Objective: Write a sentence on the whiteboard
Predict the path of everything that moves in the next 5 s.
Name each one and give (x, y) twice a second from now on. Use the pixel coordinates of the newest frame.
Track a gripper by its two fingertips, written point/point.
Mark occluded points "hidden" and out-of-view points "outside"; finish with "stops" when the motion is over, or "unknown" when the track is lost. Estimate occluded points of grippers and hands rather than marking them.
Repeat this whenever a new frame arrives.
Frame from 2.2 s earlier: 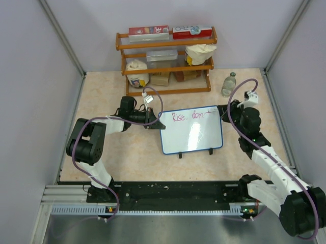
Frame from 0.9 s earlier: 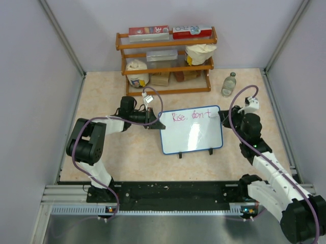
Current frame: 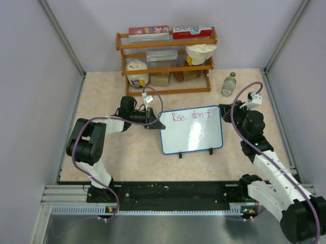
white marker pen: (220, 109) (215, 108) (214, 108) (214, 109) (214, 110) (214, 110) (214, 113) (216, 110) (204, 114) (186, 122) (184, 123)
robot's right gripper: (221, 104)/(222, 105) (215, 104)/(216, 104) (214, 104)/(215, 104) (215, 106)/(216, 106) (216, 105)/(217, 106) (215, 106)/(216, 106) (215, 109)/(216, 109) (216, 104)/(218, 104) (201, 111)/(202, 111) (181, 121)/(183, 121) (181, 120)/(182, 119)

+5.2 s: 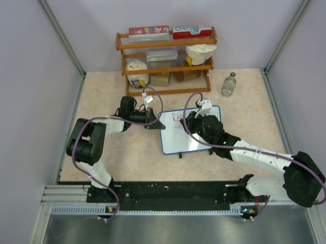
white marker pen: (183, 124) (182, 125) (182, 126) (183, 125) (183, 124) (183, 125) (183, 128) (183, 131) (182, 131) (185, 124) (186, 123)
robot's right gripper: (181, 120)/(182, 119) (179, 122)/(181, 122) (180, 123)/(181, 123) (181, 122)/(182, 122) (182, 120)/(183, 120) (182, 120)/(183, 119) (182, 124)/(183, 124) (181, 127)/(182, 127) (180, 127)/(181, 127) (184, 120)/(186, 119) (185, 120)/(186, 120)

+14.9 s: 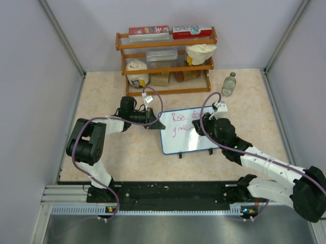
white marker pen: (195, 125) (198, 124) (204, 118) (203, 123) (204, 125) (204, 124) (205, 122) stops
robot's right gripper: (194, 121)/(195, 121) (197, 119)/(198, 119) (204, 113)/(205, 113) (203, 118)/(205, 118) (204, 120)/(205, 120) (204, 119)/(205, 119) (205, 117)/(207, 117) (205, 118)/(206, 118) (205, 119)/(206, 119) (206, 117)/(207, 117) (206, 116)/(207, 116)

